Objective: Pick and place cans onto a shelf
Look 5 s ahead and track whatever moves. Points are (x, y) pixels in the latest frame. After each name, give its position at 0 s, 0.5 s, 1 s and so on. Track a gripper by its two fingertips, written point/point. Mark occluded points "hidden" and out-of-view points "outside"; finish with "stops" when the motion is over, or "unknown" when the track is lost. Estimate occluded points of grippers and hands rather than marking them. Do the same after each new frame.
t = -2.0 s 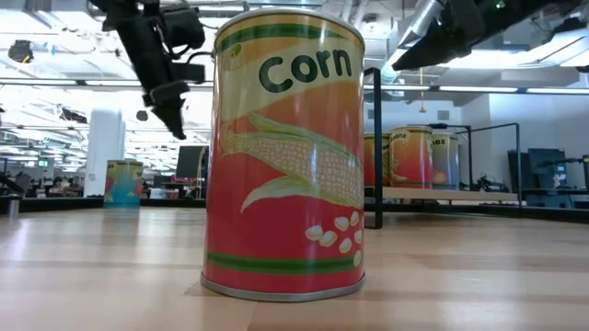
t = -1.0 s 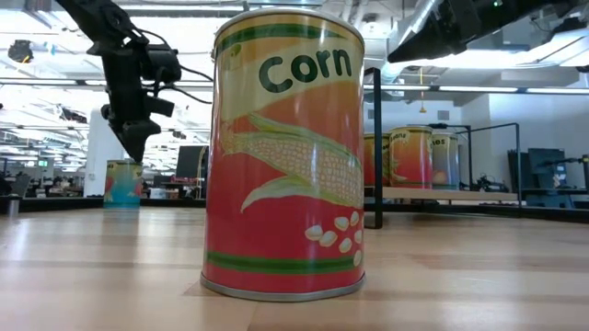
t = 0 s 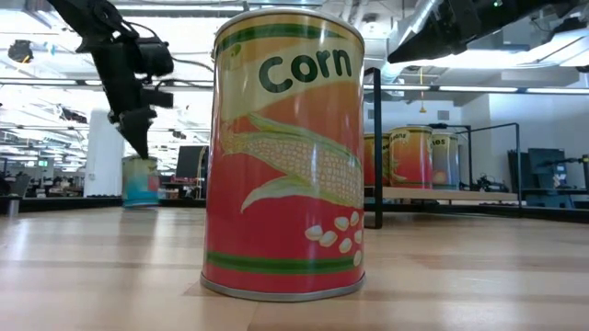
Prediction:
blue tomato can: (140, 181) (190, 151) (286, 152) (353, 158) (367, 168) (365, 176) (361, 176) stops
robot's left gripper: (144, 157)/(144, 157) (179, 116)/(179, 116) (234, 85)/(234, 85) (320, 107)/(320, 107) (325, 106)/(323, 105) (314, 43)/(312, 41) (248, 61)/(248, 61) (240, 94)/(240, 94) stops
robot's right gripper: (389, 58)/(389, 58) (389, 56)/(389, 56) (389, 55)/(389, 55) (389, 55)/(389, 55) (389, 56)/(389, 56) (390, 55)/(390, 56) (396, 23)/(395, 24) (394, 45)/(385, 55) (396, 114)/(380, 114) (384, 120)/(373, 120) (367, 104)/(358, 110)

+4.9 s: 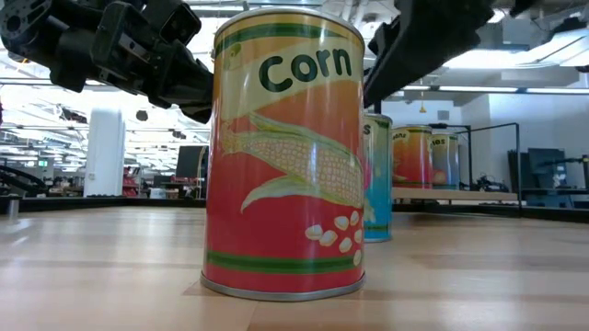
blue tomato can: (357, 177) (356, 177) (428, 155) (522, 126) (517, 137) (478, 140) (470, 164) (462, 164) stops
robot's right gripper: (372, 108)/(362, 112) (349, 130)/(343, 131) (383, 126)/(382, 126) (514, 75)/(514, 75) (501, 106)/(501, 106) (463, 114)/(463, 114) (455, 139)/(455, 139) (447, 138)/(448, 138) (444, 134)/(448, 133) (425, 87)/(425, 87) outside

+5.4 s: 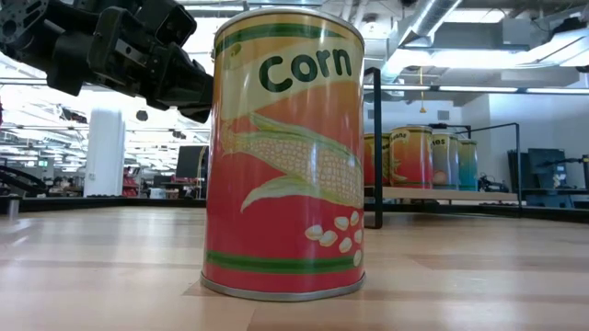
red and yellow corn can: (285, 156) (284, 156) (299, 158) (409, 146) (471, 121) (415, 129) (387, 139) (384, 147) (380, 153) stops
robot's left gripper: (237, 96)/(237, 96) (233, 107)/(233, 107) (233, 107)/(233, 107) (234, 107)/(234, 107) (234, 106)/(234, 106) (234, 107)/(234, 107) (234, 107)/(234, 107) (234, 107)/(234, 107) (234, 106)/(234, 106) (237, 71)/(237, 71) (231, 71)/(231, 71)
robot's right gripper: outside (379, 13)/(348, 33) (345, 77)/(332, 83) (434, 18)/(433, 20) (456, 73)/(456, 73) (394, 96)/(394, 96) (369, 109)/(369, 109) (365, 117)/(366, 117) (363, 114)/(366, 113) (388, 54)/(387, 54) (416, 38)/(416, 39)

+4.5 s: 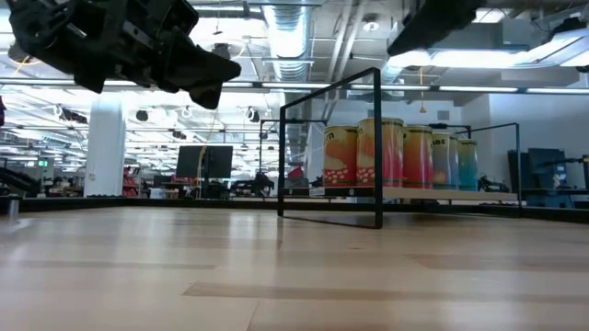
robot's left gripper: (237, 71)/(237, 71) (231, 71)/(231, 71) (219, 90)/(219, 90) (195, 102)/(195, 102) (175, 109)/(175, 109) (163, 93)/(163, 93) (163, 90)/(163, 90) (163, 89)/(163, 89) (163, 89)/(163, 89) (164, 96)/(164, 96) (164, 96)/(164, 96)
robot's right gripper: (388, 54)/(387, 54) (416, 38)/(416, 39) (443, 49)/(443, 49) (451, 74)/(451, 74) (448, 90)/(448, 90) (447, 93)/(447, 93) (447, 103)/(448, 103) stops

